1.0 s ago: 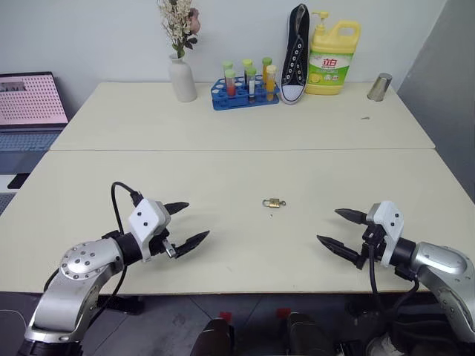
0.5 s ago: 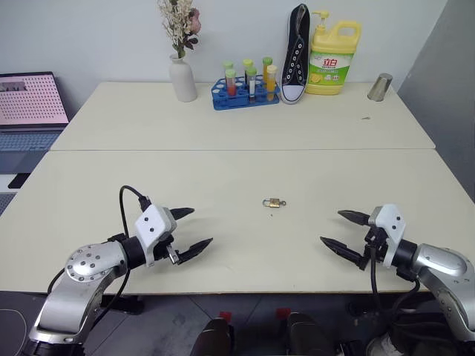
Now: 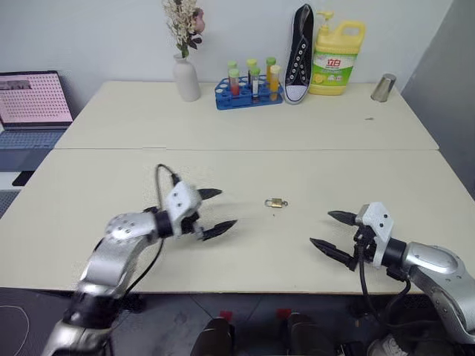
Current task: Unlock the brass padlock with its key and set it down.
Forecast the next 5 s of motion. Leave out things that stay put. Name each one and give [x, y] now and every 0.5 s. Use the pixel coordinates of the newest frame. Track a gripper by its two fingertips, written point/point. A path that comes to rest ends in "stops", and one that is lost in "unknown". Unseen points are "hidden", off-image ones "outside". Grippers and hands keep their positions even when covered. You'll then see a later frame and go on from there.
brass padlock: [275, 202] [274, 204] [272, 206] [265, 210] [248, 218] [240, 218] [240, 218] [241, 218] [240, 216] [239, 213] [243, 215]
small metal key: [285, 203] [284, 205] [281, 207] [276, 210] [262, 218] [255, 218] [255, 217] [256, 218] [254, 216] [253, 213] [257, 215]
left gripper: [223, 191]/[238, 220] [252, 192]/[261, 215] [266, 198]/[271, 214] [269, 204]/[272, 216] [256, 212]/[256, 223] [249, 211]/[249, 222] stops
right gripper: [327, 213]/[310, 238] [328, 215]/[307, 239] [333, 216]/[309, 236] [331, 210]/[307, 231] [299, 197]/[282, 226] [266, 203]/[255, 231] [252, 210]/[246, 228] [252, 215]/[251, 219] [251, 214]/[251, 217] [249, 210]/[248, 215] [250, 207]/[247, 220]

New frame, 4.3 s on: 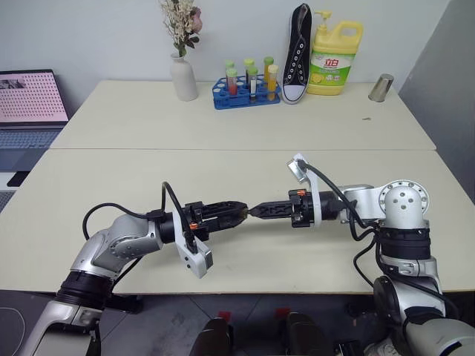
brass padlock: [237, 213] [241, 214] [245, 216] [248, 217] [249, 215] [251, 214] stops
small metal key: [252, 212] [255, 214] [259, 217] [262, 217] [263, 216] [265, 215] stops
left gripper: [247, 205]/[246, 217] [250, 207]/[249, 218] [254, 209]/[252, 220] [252, 208]/[252, 222] [251, 208]/[252, 231] [250, 208]/[252, 240] [239, 194]/[241, 202] [240, 204]/[240, 208] [247, 215]/[247, 219] [250, 216]/[251, 220] [244, 214]/[247, 223]
right gripper: [249, 211]/[249, 214] [250, 208]/[247, 218] [251, 206]/[246, 223] [249, 207]/[245, 223] [249, 209]/[246, 220] [249, 211]/[247, 217] [253, 210]/[252, 216] stops

